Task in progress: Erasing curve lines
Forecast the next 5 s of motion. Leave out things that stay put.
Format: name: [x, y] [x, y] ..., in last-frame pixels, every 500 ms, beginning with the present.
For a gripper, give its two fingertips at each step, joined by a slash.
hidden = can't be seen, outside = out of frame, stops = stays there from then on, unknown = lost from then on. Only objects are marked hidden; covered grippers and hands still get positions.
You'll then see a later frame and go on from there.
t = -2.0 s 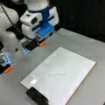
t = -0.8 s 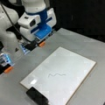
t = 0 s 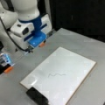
white and blue robot gripper: [32, 52]/[45, 42] [30, 61]/[44, 50] [32, 73]/[46, 61] [30, 82]/[44, 69] [28, 89]/[42, 76] [28, 93]/[42, 80] [28, 95]/[41, 82] [29, 98]/[42, 84] [30, 100]/[42, 86] [31, 101]/[43, 88] [33, 102]/[45, 90]

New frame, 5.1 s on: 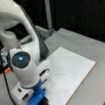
black whiteboard eraser: [38, 97] [38, 97] [38, 95] [39, 93] [40, 89] [42, 82] [44, 74] [44, 73] [45, 74] [47, 75] [46, 75]
white and blue robot gripper: [33, 102]/[45, 91] [34, 101]/[43, 92] [34, 98]/[43, 91] [35, 96]/[44, 89] [36, 92]/[44, 86] [37, 83]/[46, 78] [39, 75]/[48, 71] [39, 73]/[49, 69] [41, 74]/[50, 70] [42, 75]/[51, 71] [41, 76]/[50, 72]

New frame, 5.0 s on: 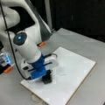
black whiteboard eraser: [46, 75] [46, 75] [50, 73] [55, 73] [61, 74] [66, 73] [70, 72] [72, 71] [63, 71] [60, 70] [51, 75]
white and blue robot gripper: [41, 76]/[50, 72] [41, 75]/[50, 72] [45, 74]/[54, 70] [50, 74]/[59, 70] [56, 75]/[65, 71] [62, 73]/[70, 69] [65, 72]/[74, 68] [67, 72]/[76, 68] [58, 71]/[67, 67] [55, 71]/[64, 67] [47, 76]/[55, 71]

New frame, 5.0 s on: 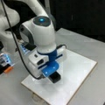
black whiteboard eraser: [51, 75] [45, 81] [42, 85] [40, 90] [40, 94] [39, 95] [39, 95] [38, 96] stops
white and blue robot gripper: [47, 76]/[55, 71] [41, 83]/[48, 77] [38, 88]/[46, 81] [36, 93]/[43, 86] [36, 97]/[43, 90] [35, 98]/[43, 91] [35, 99]/[43, 92] [34, 99]/[42, 92] [33, 101]/[44, 91] [32, 101]/[45, 89] [30, 92]/[44, 80]

